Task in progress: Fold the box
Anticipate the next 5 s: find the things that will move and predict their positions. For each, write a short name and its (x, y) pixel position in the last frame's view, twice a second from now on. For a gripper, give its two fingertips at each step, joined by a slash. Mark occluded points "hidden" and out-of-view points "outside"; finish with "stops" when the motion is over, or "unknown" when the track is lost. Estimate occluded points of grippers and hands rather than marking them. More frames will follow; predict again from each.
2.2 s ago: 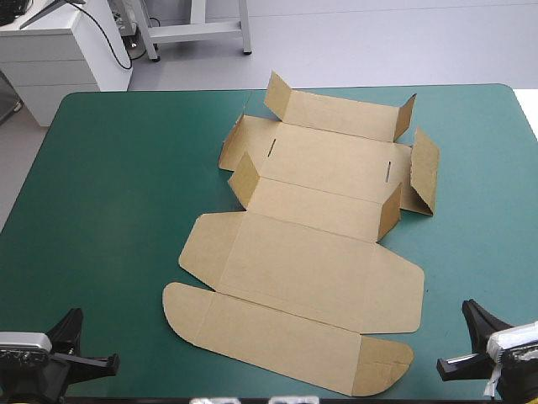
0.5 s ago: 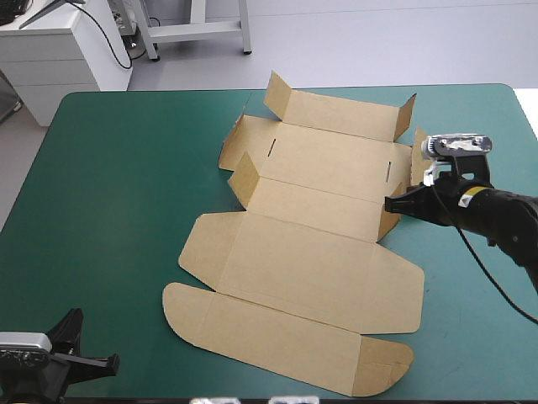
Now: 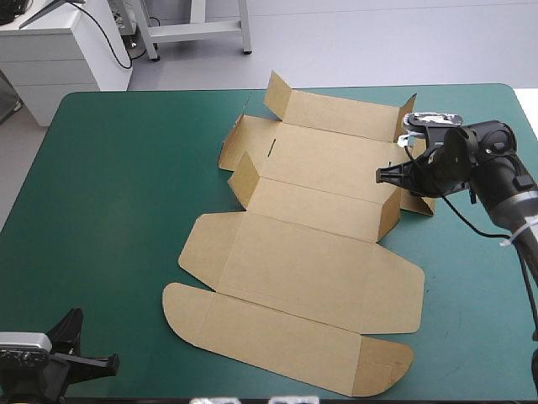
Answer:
brown cardboard box: (308, 238) (308, 238) (309, 238) (315, 235) (321, 232) (329, 247) (305, 248) (285, 258) (281, 266) stops
right gripper: (399, 185)/(425, 190) (379, 203)/(416, 208) (386, 211)/(408, 218) (388, 200)/(401, 203) (390, 190)/(394, 189) (383, 188)/(387, 186) (344, 175)/(347, 172) (311, 176)/(313, 172) (296, 177)/(298, 172) (297, 152)/(306, 142) (297, 127)/(314, 112)

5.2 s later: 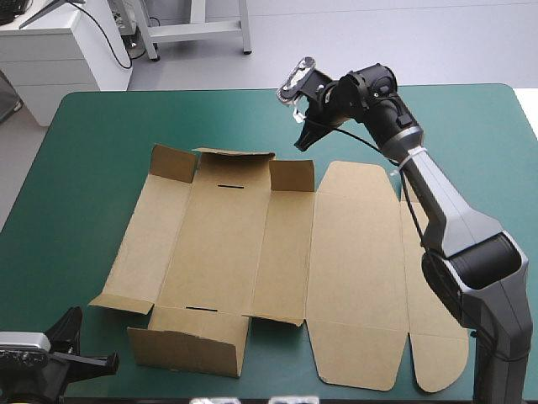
brown cardboard box: (281, 265) (281, 265) (281, 265) (281, 265) (281, 265) (281, 265) (281, 265) (281, 265) (281, 265) (285, 264) (306, 254)
left gripper: (73, 307)/(80, 307) (73, 307)/(79, 307) (59, 299)/(66, 299) (62, 261)/(70, 261) (79, 223)/(85, 226) (93, 203)/(96, 208) (95, 206)/(97, 212) (110, 214)/(90, 226) (130, 232)/(104, 244) (149, 252)/(127, 261) (162, 260)/(154, 264)
right gripper: (298, 119)/(316, 103) (354, 120)/(364, 114) (414, 180)/(420, 177) (443, 230)/(450, 228) (447, 240)/(454, 237) (451, 244)/(457, 241) (453, 246)/(459, 243) stops

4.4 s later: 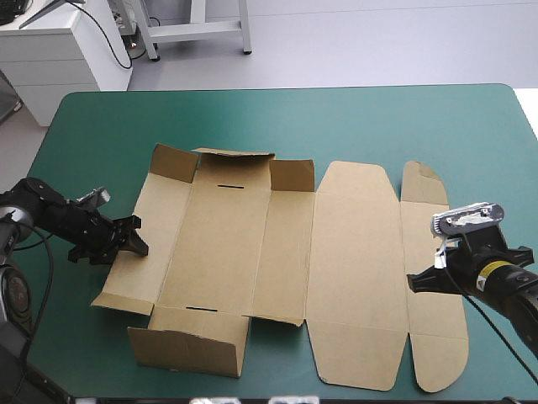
brown cardboard box: (282, 265) (303, 255) (311, 252) (311, 252) (313, 252) (310, 252) (304, 253) (295, 259) (290, 272) (297, 278) (296, 279)
left gripper: (147, 251)/(123, 260) (160, 259)/(150, 263) (165, 260)/(151, 265) (168, 254)/(145, 264) (185, 253)/(160, 264) (186, 249)/(170, 256) (180, 228)/(176, 230) (197, 174)/(193, 170) (230, 152)/(228, 147) (253, 156)/(252, 151) (257, 171)/(257, 165)

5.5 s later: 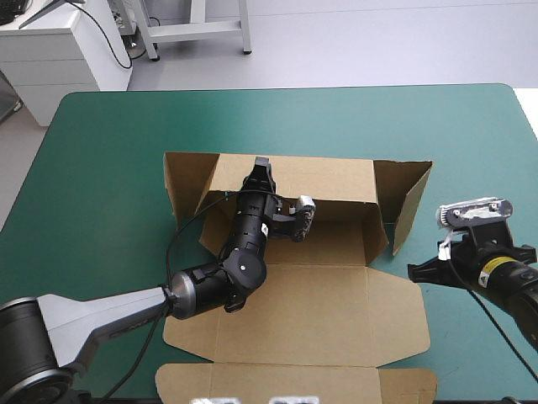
right gripper: (454, 241)/(461, 238) (438, 161)/(445, 159) (412, 130)/(417, 131) (398, 156)/(403, 157) (392, 185)/(396, 188) (389, 213)/(392, 216) (377, 225)/(380, 229) (368, 235)/(371, 240) (350, 239)/(354, 244) (349, 230)/(368, 219) (353, 224)/(380, 210)

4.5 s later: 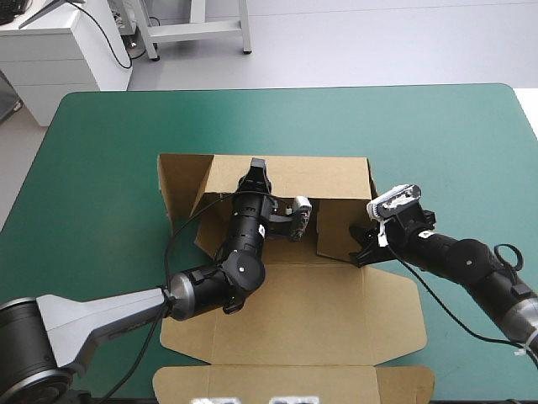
brown cardboard box: (287, 285) (287, 285) (288, 284) (290, 283) (294, 278) (299, 269) (300, 267) (301, 267) (301, 267) (301, 267) (312, 273)
left gripper: (258, 187)/(258, 180) (257, 183)/(257, 176) (257, 183)/(257, 176) (258, 188)/(258, 171) (259, 205)/(260, 168) (270, 228)/(272, 194) (268, 232)/(269, 219) (208, 209)/(210, 207) (127, 177)/(130, 181) (88, 168)/(91, 175) (83, 166)/(86, 173)
right gripper: (349, 229)/(370, 216) (353, 224)/(381, 210) (359, 213)/(374, 206) (363, 204)/(370, 201) (358, 189)/(365, 187) (354, 171)/(361, 168) (353, 167)/(360, 165) (353, 167)/(360, 165) (353, 167)/(360, 165) (355, 168)/(362, 166) (366, 171)/(372, 170)

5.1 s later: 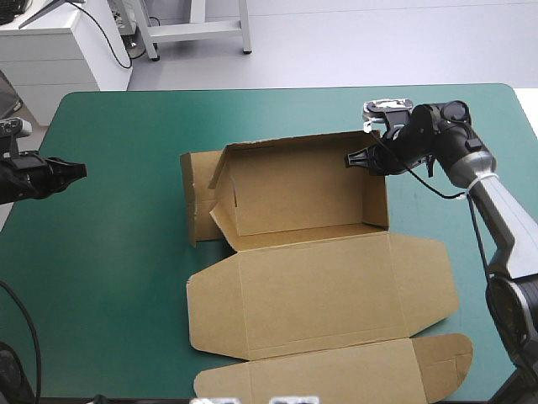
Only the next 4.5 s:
brown cardboard box: (316, 274) (312, 279) (311, 274) (313, 268) (313, 268) (317, 267) (323, 256) (318, 230) (319, 212) (326, 203)
left gripper: (83, 166)/(86, 173) (83, 166)/(86, 173) (83, 166)/(86, 173) (83, 166)/(86, 173) (84, 166)/(86, 173) (85, 167)/(88, 175) (93, 169)/(95, 177) (110, 167)/(112, 174) (152, 170)/(154, 176) (186, 159)/(188, 164)
right gripper: (370, 172)/(376, 171) (370, 184)/(376, 183) (367, 177)/(377, 176) (363, 152)/(395, 155) (358, 178)/(392, 180) (361, 191)/(383, 190) (375, 174)/(381, 172) (380, 145)/(387, 143) (380, 127)/(387, 125) (379, 124)/(386, 122)

